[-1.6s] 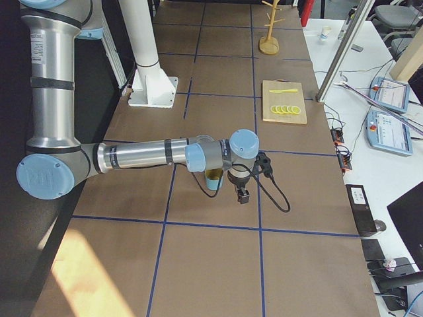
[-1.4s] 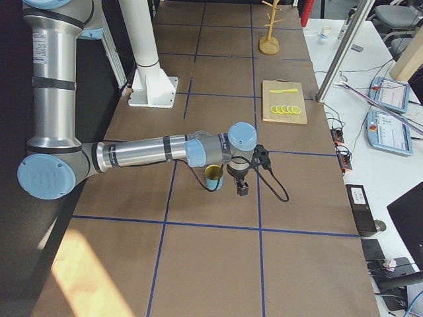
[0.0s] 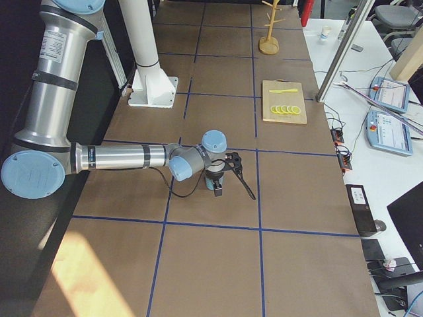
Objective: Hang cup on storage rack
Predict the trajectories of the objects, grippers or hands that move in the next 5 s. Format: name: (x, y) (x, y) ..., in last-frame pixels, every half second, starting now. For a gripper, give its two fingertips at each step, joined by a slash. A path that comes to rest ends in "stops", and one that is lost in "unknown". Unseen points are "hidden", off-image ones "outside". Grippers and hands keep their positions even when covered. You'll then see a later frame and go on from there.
teal cup with yellow interior: (213, 178) (214, 177) (214, 176) (215, 174) (219, 147) (224, 117) (229, 89) (227, 89) (225, 89) (223, 89) hidden
robot's right gripper: (213, 176)/(217, 194) (214, 177)/(218, 194) (214, 175)/(219, 191) (217, 180)/(218, 183) (222, 161)/(222, 162) (232, 113)/(233, 114) (230, 93)/(230, 93) (225, 96)/(225, 96) (223, 88)/(224, 93) (226, 73)/(227, 85) (247, 91)/(251, 103)

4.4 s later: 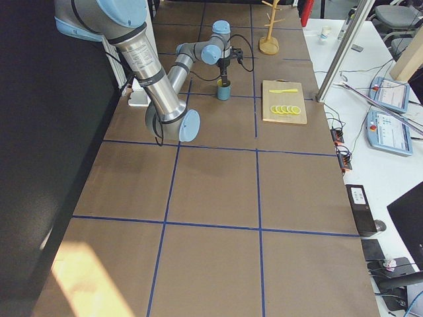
robot's left gripper: (229, 3)/(228, 8) (232, 1)/(230, 7) outside/(236, 5) outside/(245, 4) (252, 8)/(247, 13) (250, 32)/(241, 36) (240, 61)/(229, 65) (233, 78)/(221, 81) (230, 85)/(218, 89) (224, 91)/(216, 93) (221, 91)/(218, 92)
robot's right gripper: (223, 76)/(225, 86) (242, 83)/(246, 95) (249, 124)/(256, 138) (231, 165)/(237, 184) (202, 198)/(204, 221) (196, 204)/(196, 228) stops

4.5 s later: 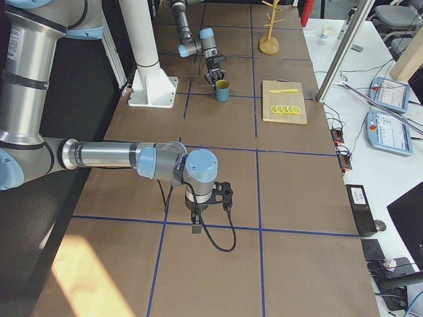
teal cup with yellow interior: (222, 90) (228, 83) (234, 76) (254, 56) (273, 33) (282, 17) (285, 11) (284, 11) (281, 12) (278, 13) (278, 14)
robot's left gripper: (223, 91)/(216, 93) (221, 91)/(218, 92) (227, 83)/(225, 82) (248, 63)/(249, 61) (269, 36)/(271, 33) (279, 17)/(281, 14) (282, 14)/(284, 10) (280, 15)/(281, 12) (278, 16)/(279, 13) stops

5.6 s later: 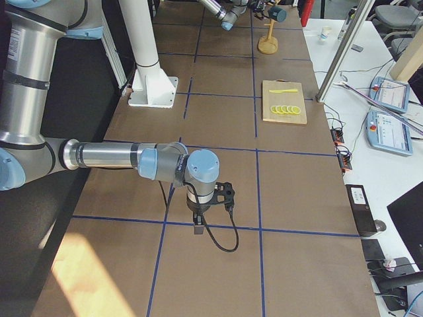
robot's left gripper: (270, 22)/(276, 8) (265, 18)/(271, 4) (254, 12)/outside (248, 19)/(249, 8) (252, 19)/(248, 19) (258, 6)/(253, 13) outside/(256, 1) outside outside/(249, 2) outside/(244, 5) (241, 2)/(241, 6)

